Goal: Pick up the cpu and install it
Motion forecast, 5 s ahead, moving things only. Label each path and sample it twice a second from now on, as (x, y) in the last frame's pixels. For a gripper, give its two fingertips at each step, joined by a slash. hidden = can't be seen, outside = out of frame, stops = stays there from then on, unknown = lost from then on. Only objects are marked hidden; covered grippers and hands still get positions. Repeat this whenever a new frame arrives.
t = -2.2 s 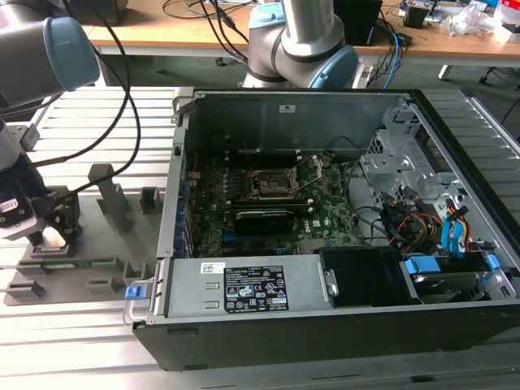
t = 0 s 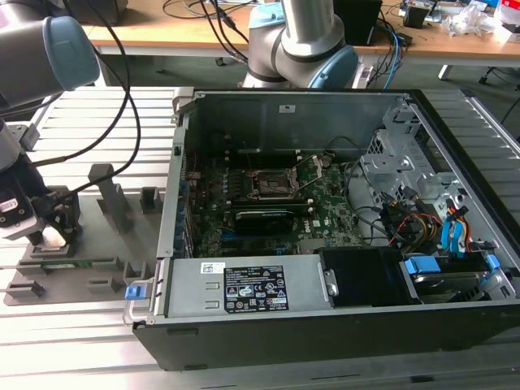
square silver CPU: (54, 238) (52, 236) (50, 234) (48, 232) (46, 229) (44, 227) (42, 224) (40, 222) (36, 218) (33, 214) (29, 210)
gripper: (79, 244)/(52, 247) (78, 243)/(51, 245) (77, 242)/(49, 244) (76, 240)/(48, 242) (74, 238)/(47, 241) (73, 236)/(45, 239) (72, 235)/(43, 237) (69, 232)/(41, 234) (67, 229)/(38, 231) (64, 225)/(35, 227) (62, 221)/(32, 223)

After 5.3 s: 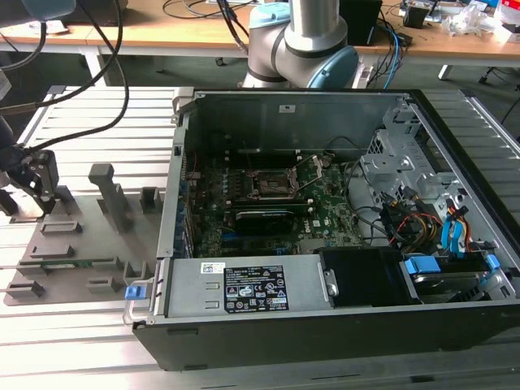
square silver CPU: (27, 208) (23, 204) (20, 201) (17, 197) (14, 193) (12, 189) (9, 185) (5, 181) (2, 176) (0, 167) (0, 158)
gripper: (60, 218)/(29, 221) (57, 215)/(26, 217) (55, 212)/(23, 214) (52, 207)/(19, 209) (50, 205)/(18, 207) (48, 202)/(15, 204) (45, 199)/(12, 201) (43, 195)/(9, 197) (40, 191)/(6, 194) (35, 185)/(0, 187) (30, 177)/outside

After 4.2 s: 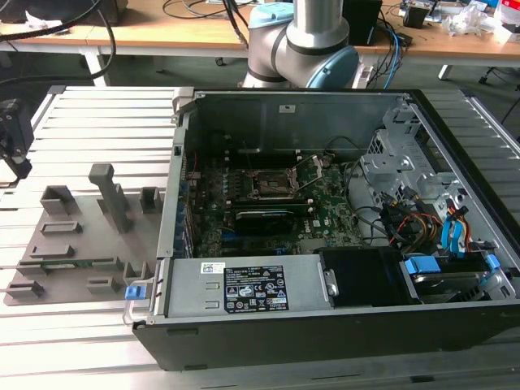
square silver CPU: (0, 173) (0, 164) (0, 153) (0, 141) (9, 137) (18, 134) (27, 131) (35, 127) (46, 126) (58, 125) (71, 125)
gripper: (39, 190)/(4, 192) (32, 181)/outside (29, 173)/outside (30, 161)/outside (26, 148)/outside (26, 146)/outside (41, 146)/(4, 148) (61, 146)/(25, 148) (79, 145)/(43, 147) (91, 145)/(55, 147) (103, 144)/(68, 146)

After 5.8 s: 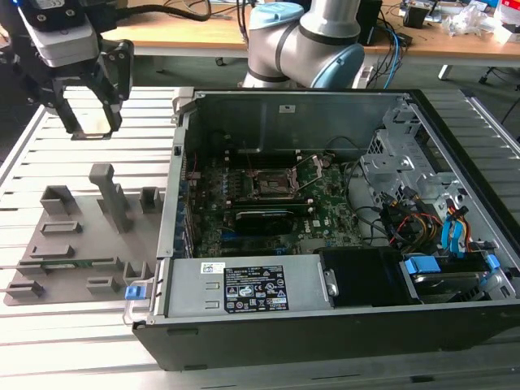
square silver CPU: (93, 125) (103, 125) (114, 125) (128, 125) (143, 125) (151, 125) (160, 125) (170, 125) (180, 125) (190, 125) (198, 125)
gripper: (122, 144)/(87, 146) (129, 144)/(94, 146) (140, 143)/(106, 145) (153, 143)/(119, 145) (167, 143)/(132, 145) (176, 143)/(141, 145) (184, 142)/(150, 144) (195, 142)/(161, 144) (202, 142)/(168, 144) (211, 142)/(177, 144) (219, 141)/(185, 143)

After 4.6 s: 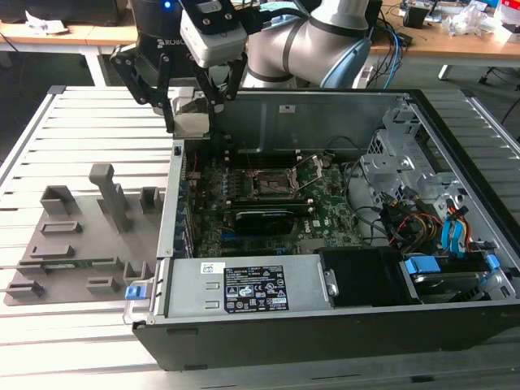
square silver CPU: (192, 125) (199, 125) (206, 126) (213, 126) (225, 125) (239, 124) (254, 123) (269, 123) (285, 124) (301, 126) (317, 127)
gripper: (212, 142)/(179, 144) (221, 141)/(188, 143) (228, 141)/(195, 143) (234, 141)/(201, 143) (236, 142)/(203, 144) (247, 140)/(215, 141) (264, 137)/(233, 139) (284, 135)/(253, 136) (314, 132)/(284, 133) (323, 135)/(294, 136) (328, 137)/(300, 138)

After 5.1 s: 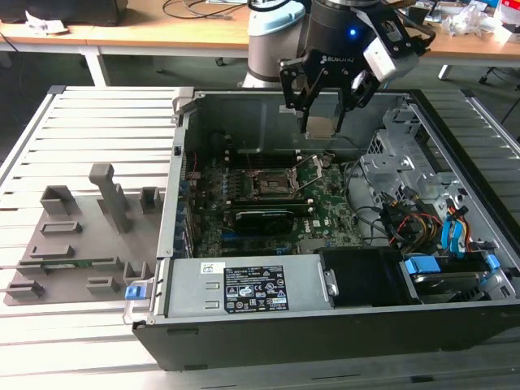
square silver CPU: (320, 128) (321, 128) (322, 128) (323, 128) (324, 128) (323, 130) (321, 133) (319, 135) (318, 137) (316, 139) (306, 142)
gripper: (329, 138)/(301, 139) (336, 138)/(308, 139) (337, 137)/(309, 138) (333, 137)/(306, 138) (333, 137)/(306, 138) (333, 138)/(305, 139) (331, 142)/(304, 143) (330, 143)/(302, 144) (328, 146)/(301, 146) (327, 148)/(300, 148) (317, 149)/(290, 150)

